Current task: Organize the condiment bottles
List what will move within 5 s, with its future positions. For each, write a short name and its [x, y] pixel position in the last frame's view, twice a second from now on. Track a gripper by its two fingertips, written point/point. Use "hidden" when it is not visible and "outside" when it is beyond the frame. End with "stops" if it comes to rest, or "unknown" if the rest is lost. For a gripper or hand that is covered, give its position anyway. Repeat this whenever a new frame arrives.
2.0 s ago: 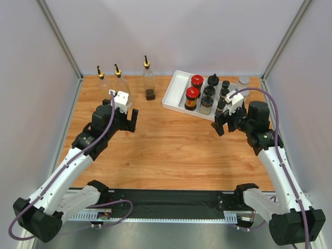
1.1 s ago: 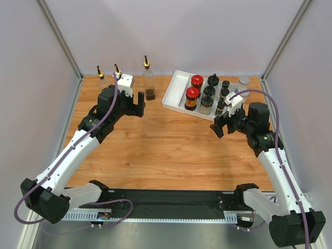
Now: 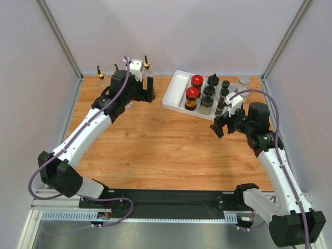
square glass bottle with dark contents: [149, 81] [149, 81] [149, 81] [149, 81] [149, 81] [149, 81] [150, 79] [152, 74] [162, 67] [171, 74] [173, 76]
robot's left gripper: [135, 88]/[153, 91] [137, 85]/[155, 88] [140, 82]/[158, 85] [140, 74]/[158, 76] [139, 69]/[154, 69] [141, 65]/[152, 64] [145, 64]/[152, 64] [148, 55]/[155, 56] [158, 43]/[165, 43] [168, 51]/[175, 51] [171, 56]/[177, 57]

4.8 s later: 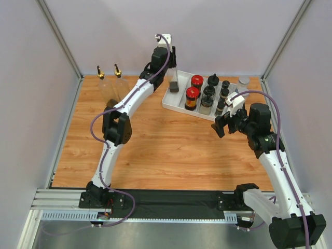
square glass bottle with dark contents: [173, 74] [175, 79] stops
robot's left gripper: [169, 55]/[176, 55] [175, 60]/[182, 61] [172, 59]/[184, 62] [166, 51]/[184, 54] [154, 53]/[173, 56] [137, 72]/[157, 77] [122, 97]/[142, 102] [103, 107]/[123, 106] [105, 95]/[124, 93] [113, 80]/[128, 78] [114, 75]/[128, 74]

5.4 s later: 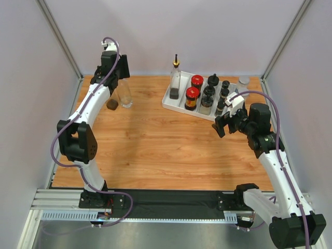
empty glass bottle with gold spout: [122, 90] [123, 90] [127, 91] [136, 94] [148, 92] [159, 86] [164, 84] [166, 85] [169, 84] stops
robot's left gripper: [114, 71]/[126, 70] [117, 73]/[124, 72] [119, 73]/[127, 73] [128, 76]/[135, 76] [147, 72]/[154, 73] [159, 58]/[166, 60] [164, 64]/[170, 66] [168, 63]/[174, 64] [171, 61]/[178, 62] [173, 60]/[179, 61] [173, 59]/[180, 60]

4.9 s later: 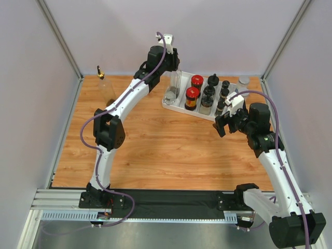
robot's left gripper: [173, 59]/[180, 60] [173, 59]/[179, 60] [171, 59]/[178, 59] [169, 61]/[176, 60] [169, 67]/[176, 67] [170, 67]/[179, 67] [168, 65]/[183, 64] [157, 54]/[172, 55] [159, 91]/[160, 91] [169, 108]/[169, 108] [172, 102]/[172, 101]

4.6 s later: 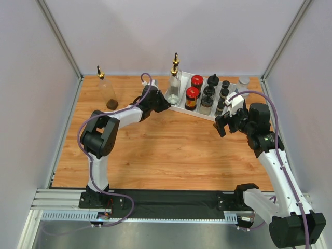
square glass bottle with dark contents: [176, 78] [176, 78] [176, 78] [177, 76] [178, 74] stops
empty glass bottle with gold spout: [174, 87] [174, 86] [175, 85] [176, 84] [177, 81] stops
robot's left gripper: [170, 105]/[170, 105] [172, 101]/[173, 101] [173, 101]/[173, 101] [174, 100]/[174, 100] [175, 98]/[175, 98] [173, 94]/[174, 94] [165, 90]/[165, 90] [131, 91]/[149, 93] [93, 110]/[112, 105] [97, 92]/[113, 87] [98, 80]/[111, 77]
robot's right gripper: [214, 124]/[230, 112] [214, 124]/[230, 112] [214, 124]/[230, 112] [214, 124]/[230, 112] [214, 124]/[230, 112] [215, 124]/[230, 112] [215, 124]/[231, 112] [213, 127]/[227, 115] [208, 134]/[219, 119] stops

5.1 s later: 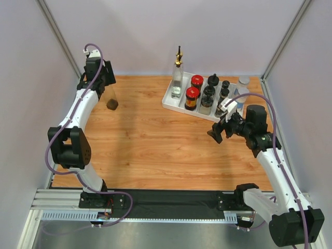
glass bottle with brown contents: [107, 91] [108, 91] [109, 90] [112, 91] [125, 90] [144, 85] [161, 82] [167, 84] [169, 86] [172, 87] [173, 88]
robot's left gripper: [98, 80]/[111, 77] [99, 77]/[107, 75] [102, 74]/[109, 74] [106, 76]/[113, 75] [116, 73]/[123, 73] [141, 58]/[147, 59] [159, 64]/[166, 65] [165, 63]/[171, 65] [168, 69]/[174, 71] [168, 70]/[178, 72] [166, 68]/[182, 72]
robot's right gripper: [208, 132]/[220, 118] [213, 117]/[231, 111] [214, 116]/[232, 111] stops

